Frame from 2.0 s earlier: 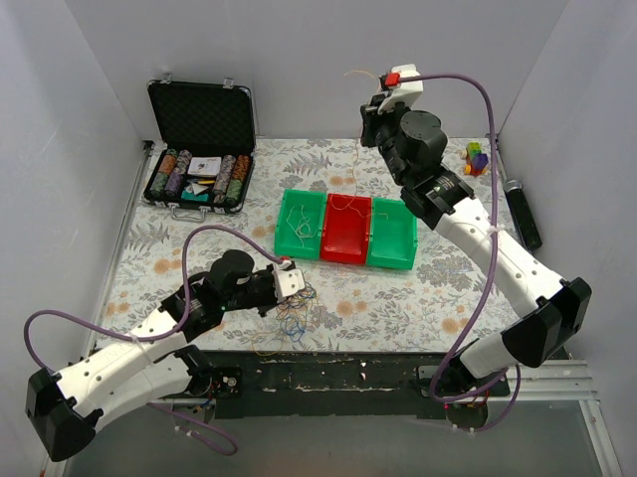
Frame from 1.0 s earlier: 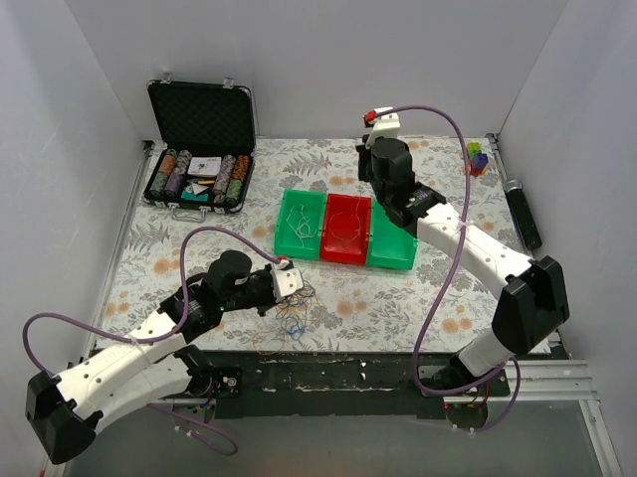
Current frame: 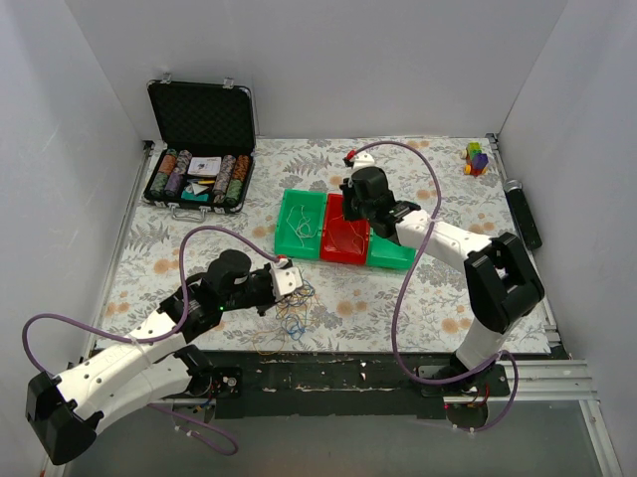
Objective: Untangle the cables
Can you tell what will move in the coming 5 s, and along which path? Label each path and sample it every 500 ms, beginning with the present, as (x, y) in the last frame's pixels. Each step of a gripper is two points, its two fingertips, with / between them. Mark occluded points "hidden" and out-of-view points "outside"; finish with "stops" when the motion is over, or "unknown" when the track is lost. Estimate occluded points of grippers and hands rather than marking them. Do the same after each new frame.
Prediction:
robot's right gripper: (343, 206)/(343, 206) (343, 219)/(343, 219) (337, 220)/(337, 220) (333, 219)/(338, 218) (335, 193)/(343, 191) (330, 185)/(341, 183) (324, 179)/(335, 178) (324, 185)/(332, 184) (332, 193)/(332, 193) (344, 183)/(344, 183) (354, 201)/(354, 201)

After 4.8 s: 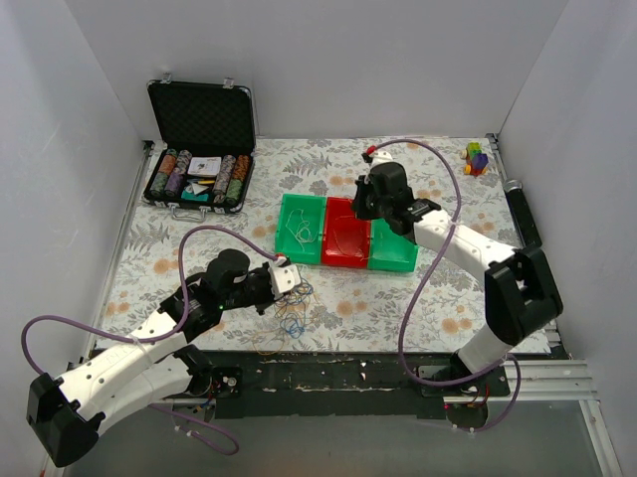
robot's right gripper: (351, 206)/(351, 206) (353, 185)/(353, 185) (357, 202)/(357, 202) (340, 205)/(340, 205) (328, 210)/(337, 209) (330, 194)/(350, 191) (357, 210)/(357, 210) (361, 213)/(361, 213) (353, 227)/(353, 227) (345, 213)/(358, 213) (346, 224)/(362, 220)

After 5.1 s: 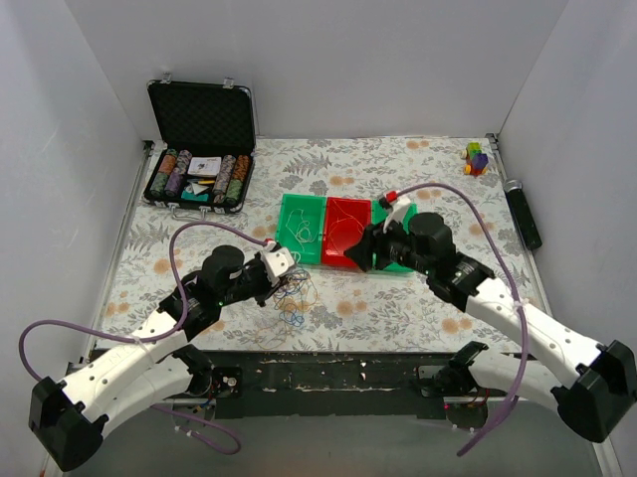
yellow cable: (284, 315) (284, 315) (284, 315) (298, 306) (313, 296) (315, 282) (313, 270) (311, 257) stops
yellow cable: (296, 298) (294, 298) (293, 300) (305, 296) (317, 292) (318, 285) (315, 279) (312, 273) stops
blue cable: (292, 305) (293, 306) (292, 308) (308, 304) (324, 300) (323, 294) (321, 290) stops
black cable: (292, 285) (293, 286) (293, 288) (306, 290) (320, 292) (320, 288) (317, 285) stops
robot's left gripper: (288, 277)/(290, 280) (290, 279)/(291, 282) (291, 283)/(292, 286) (291, 282)/(292, 285) (285, 271)/(295, 292) (286, 248)/(301, 281) (297, 248)/(311, 276) (297, 264)/(307, 283) (291, 275)/(300, 293) (279, 259)/(299, 294) (291, 240)/(315, 267)
robot's right gripper: (344, 251)/(357, 243) (316, 299)/(324, 285) (307, 286)/(310, 281) (314, 284)/(314, 284) (328, 275)/(328, 275) (323, 272)/(323, 272) (308, 265)/(308, 265) (320, 241)/(320, 241) (336, 211)/(336, 211) (335, 217)/(335, 217) (319, 231)/(319, 231)

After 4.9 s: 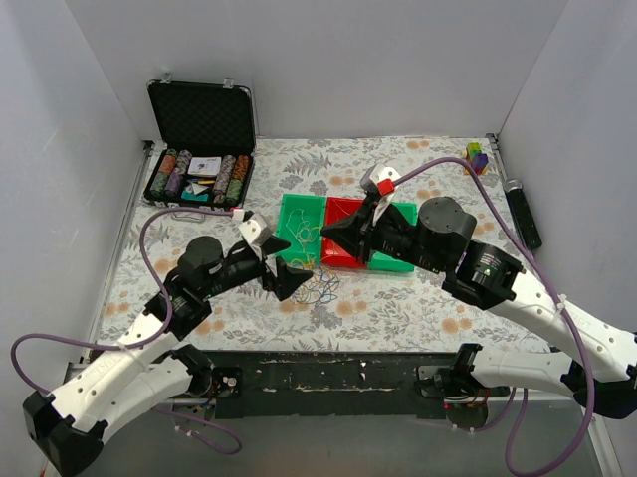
yellow cable: (308, 253) (307, 257) (302, 249) (313, 230) (324, 212) (332, 218) (343, 218) (347, 222) (346, 233) stops
robot's left gripper: (290, 243)/(313, 272) (298, 228)/(314, 242) (299, 241)/(310, 249) (293, 260)/(304, 269) (291, 266)/(301, 277) (284, 260)/(298, 278) (275, 257)/(292, 278) (275, 256)/(292, 277) (274, 253)/(293, 277) (273, 251)/(295, 278) (269, 248)/(294, 277)
robot's right gripper: (320, 230)/(320, 230) (313, 233)/(313, 233) (306, 226)/(306, 226) (323, 187)/(323, 187) (340, 166)/(340, 166) (329, 160)/(329, 160) (350, 163)/(350, 163) (352, 177)/(352, 177) (342, 204)/(342, 204) (345, 219)/(345, 219) (333, 195)/(348, 190)

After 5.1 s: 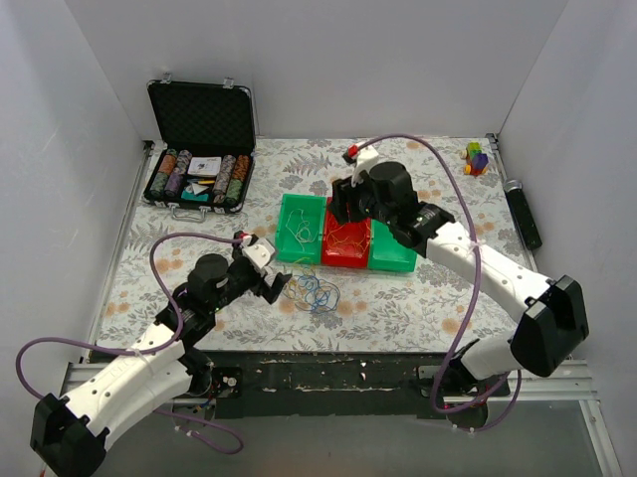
yellow cable: (307, 285) (303, 287) (301, 283) (300, 279) (300, 261) (316, 288) (315, 290) (310, 295) (317, 293) (326, 291) (327, 287)
blue cable: (318, 296) (317, 296) (317, 294) (316, 293) (304, 278) (323, 313) (324, 307) (323, 306) (319, 305) stops
black cable: (315, 294) (313, 293) (311, 291) (310, 288) (301, 270) (313, 297) (315, 295) (315, 293) stops
robot's left gripper: (264, 246)/(291, 273) (244, 237)/(277, 258) (244, 240)/(277, 261) (244, 240)/(278, 260) (255, 244)/(286, 266) (277, 254)/(298, 285) (279, 245)/(302, 272) (288, 240)/(309, 265) (288, 244)/(301, 256) (284, 248)/(299, 263) (293, 263)/(307, 290)
robot's right gripper: (327, 207)/(344, 198) (303, 268)/(314, 255) (295, 270)/(300, 264) (295, 261)/(295, 261) (313, 259)/(313, 259) (315, 262)/(315, 262) (313, 260)/(313, 260) (310, 262)/(310, 262) (305, 254)/(305, 254) (315, 249)/(318, 244) (343, 290)/(357, 281)

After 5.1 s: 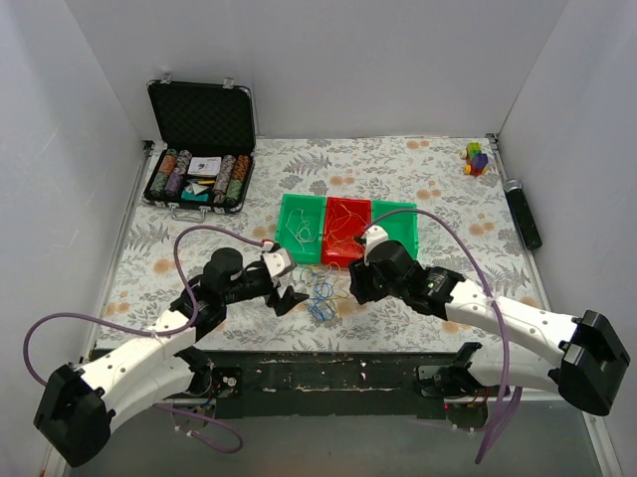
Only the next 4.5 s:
yellow cable: (326, 285) (326, 285) (327, 278) (328, 271) (329, 264) (330, 255) (333, 241) (341, 225) (347, 211) (338, 220)
blue cable: (321, 301) (321, 301) (322, 304) (322, 307) (324, 312) (324, 305) (325, 289) (330, 287) (335, 286) (325, 298)
black cable: (315, 289) (315, 289) (316, 292) (318, 296) (319, 303) (319, 300) (323, 289) (329, 287) (335, 287) (325, 299)
robot's left gripper: (296, 266)/(309, 295) (300, 267)/(312, 298) (300, 262)/(314, 294) (296, 250)/(317, 282) (299, 254)/(318, 285) (311, 272)/(316, 284) (307, 279)/(311, 288) (301, 290)/(303, 297) (287, 273)/(303, 307) (310, 261)/(322, 296)
robot's right gripper: (351, 289)/(366, 281) (356, 285)/(369, 281) (358, 283)/(358, 283) (341, 255)/(341, 255) (334, 250)/(334, 250) (327, 239)/(327, 239) (336, 214)/(336, 214) (358, 168)/(358, 168) (360, 147)/(360, 147) (338, 167)/(338, 167)

